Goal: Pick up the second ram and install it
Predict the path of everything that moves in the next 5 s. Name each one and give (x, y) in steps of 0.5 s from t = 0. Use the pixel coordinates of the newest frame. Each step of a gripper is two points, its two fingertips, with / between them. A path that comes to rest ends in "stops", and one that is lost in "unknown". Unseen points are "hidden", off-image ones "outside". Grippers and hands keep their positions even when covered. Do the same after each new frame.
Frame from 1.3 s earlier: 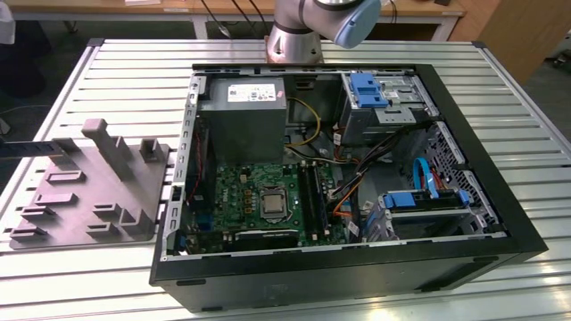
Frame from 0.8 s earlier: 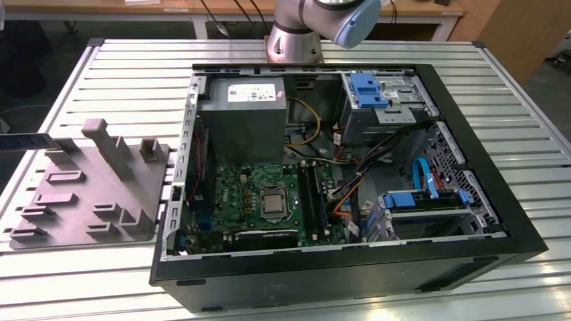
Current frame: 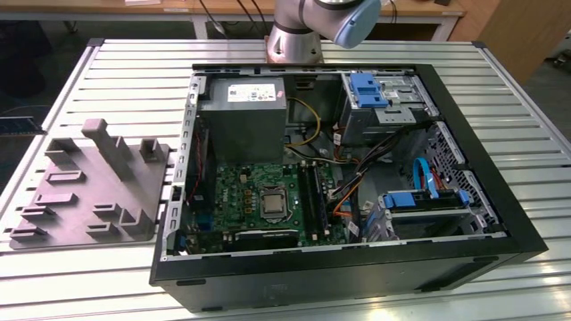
blue RAM stick: (2, 127) (1, 117) (1, 108) (0, 98) (0, 92) (0, 92) stops
gripper: outside outside outside outside outside outside outside outside outside outside (2, 101)/(1, 102)

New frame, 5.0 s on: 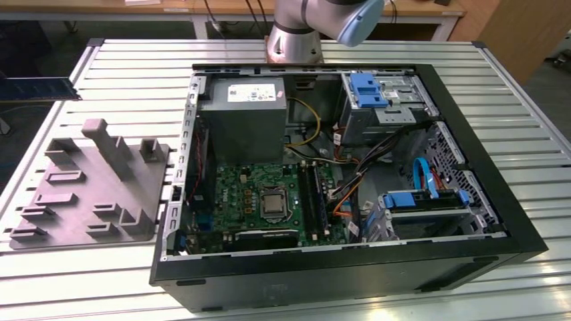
blue RAM stick: (4, 89) (17, 89) (30, 89) (44, 89) (55, 89) (67, 88) (80, 88) (92, 88) (105, 87) (118, 87) (137, 87)
gripper: (2, 101)/(1, 102) (16, 100)/(15, 101) (30, 100)/(29, 101) (43, 99)/(43, 100) (56, 99)/(56, 100) (67, 98)/(67, 99) (79, 98)/(79, 99) (91, 97)/(91, 98) (105, 97)/(104, 98) (119, 96)/(118, 97) (136, 96)/(135, 97)

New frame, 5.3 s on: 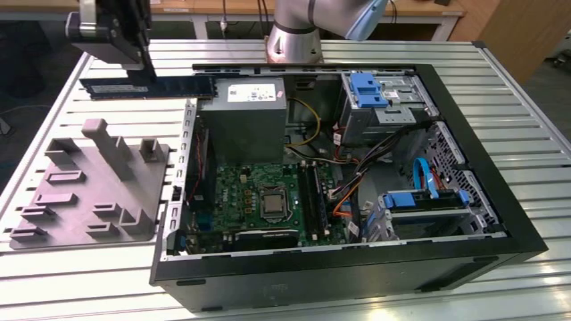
blue RAM stick: (149, 87) (167, 87) (185, 86) (200, 86) (215, 86) (229, 86) (241, 86) (250, 89) (258, 93) (266, 97) (271, 101)
gripper: (145, 96)/(145, 97) (163, 95)/(163, 96) (180, 95)/(180, 96) (196, 94)/(195, 95) (211, 94)/(211, 95) (226, 94)/(226, 95) (240, 93)/(240, 94) (246, 96)/(246, 97) (255, 99)/(255, 100) (263, 102)/(263, 103) (270, 106)/(270, 107)

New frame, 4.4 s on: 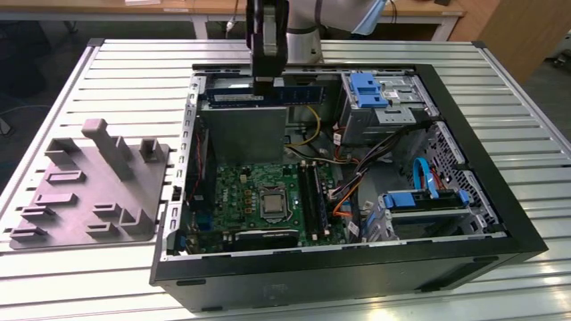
blue RAM stick: (265, 96) (270, 100) (274, 104) (279, 108) (284, 113) (289, 115) (294, 118) (296, 121) (298, 125) (297, 129) (296, 133)
gripper: (262, 102)/(262, 102) (269, 105)/(269, 106) (273, 110)/(273, 111) (277, 115)/(277, 115) (281, 118)/(281, 118) (286, 120)/(286, 121) (291, 122)/(291, 123) (296, 124)/(296, 125) (297, 128)/(297, 129) (297, 133)/(297, 134) (295, 138)/(295, 138)

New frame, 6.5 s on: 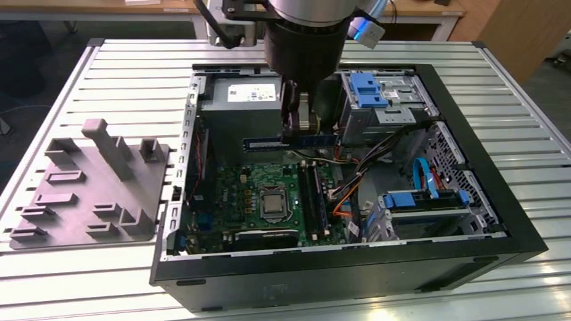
blue RAM stick: (290, 143) (287, 147) (285, 151) (284, 153) (282, 156) (281, 158) stops
gripper: (290, 147)/(290, 148) (287, 151)/(287, 152) (286, 155)/(286, 156) (284, 157)/(285, 158) (283, 160)/(283, 161) (282, 163)/(282, 164) stops

